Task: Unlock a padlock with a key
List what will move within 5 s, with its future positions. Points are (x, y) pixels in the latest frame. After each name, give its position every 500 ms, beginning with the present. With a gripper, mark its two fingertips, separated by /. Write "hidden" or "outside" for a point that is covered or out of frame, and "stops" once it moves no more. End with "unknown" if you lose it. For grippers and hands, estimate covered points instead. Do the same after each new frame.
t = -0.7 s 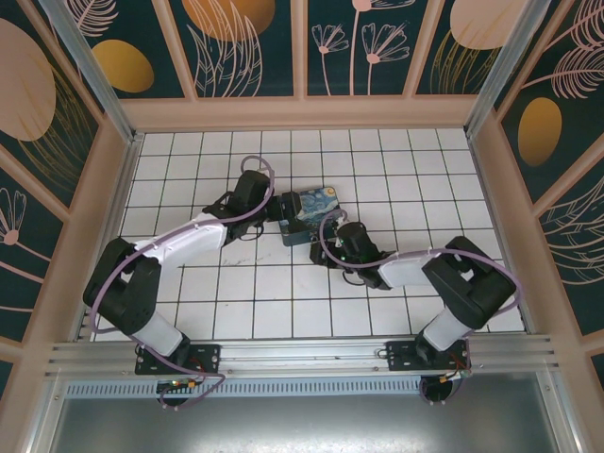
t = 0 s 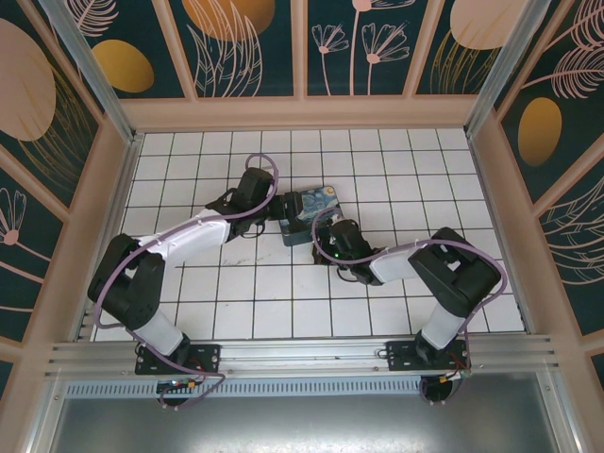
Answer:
blue Starry Night lock box: (311, 216) (312, 218) (316, 213) (320, 207) (324, 201) (327, 196) (333, 191) (333, 203) (337, 213) (338, 213) (344, 210)
small key with keyring: hidden hidden hidden hidden (338, 229) (342, 224) (348, 215) (342, 236) (342, 249) (344, 247) (353, 244)
robot's left gripper: (271, 203)/(298, 200) (270, 207)/(296, 210) (277, 212)/(301, 217) (285, 210)/(301, 214) (292, 207)/(305, 210) (297, 204)/(309, 207) (294, 224)/(305, 228) (277, 231)/(292, 236) (291, 198)/(311, 204) (305, 210)/(325, 218) (314, 208)/(331, 216)
robot's right gripper: (314, 246)/(314, 246) (316, 247)/(317, 247) (320, 247)/(321, 247) (332, 231)/(333, 231) (341, 218)/(341, 218) (348, 214)/(349, 214) (350, 208)/(350, 209) (340, 231)/(341, 232) (342, 242)/(343, 242) (344, 242)/(344, 242) (355, 236)/(356, 236)

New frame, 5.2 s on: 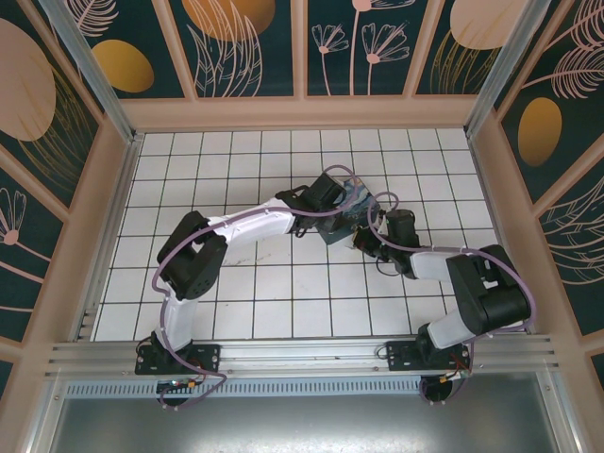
blue Starry Night lock box: (344, 210) (359, 204) (350, 203) (341, 202) (346, 200) (348, 198) stops
small key with keyring: (354, 244) (371, 234) (359, 237) (347, 240) (354, 238) (361, 229) (379, 211) (384, 221) stops
robot's left gripper: (316, 208)/(332, 215) (326, 205)/(337, 210) (325, 203)/(338, 209) (305, 195)/(327, 206) (317, 196)/(336, 206) (327, 198)/(341, 205) (337, 194)/(349, 200) (328, 189)/(350, 199) (292, 181)/(324, 192) (182, 194)/(220, 185) (159, 226)/(194, 217)
robot's right gripper: (356, 236)/(357, 237) (374, 224)/(374, 225) (371, 223)/(372, 224) (345, 230)/(345, 230) (353, 228)/(353, 228) (360, 224)/(360, 225) (382, 195)/(383, 195) (384, 211)/(388, 215) (403, 190)/(424, 205) (424, 208)/(454, 223) (411, 201)/(444, 207)

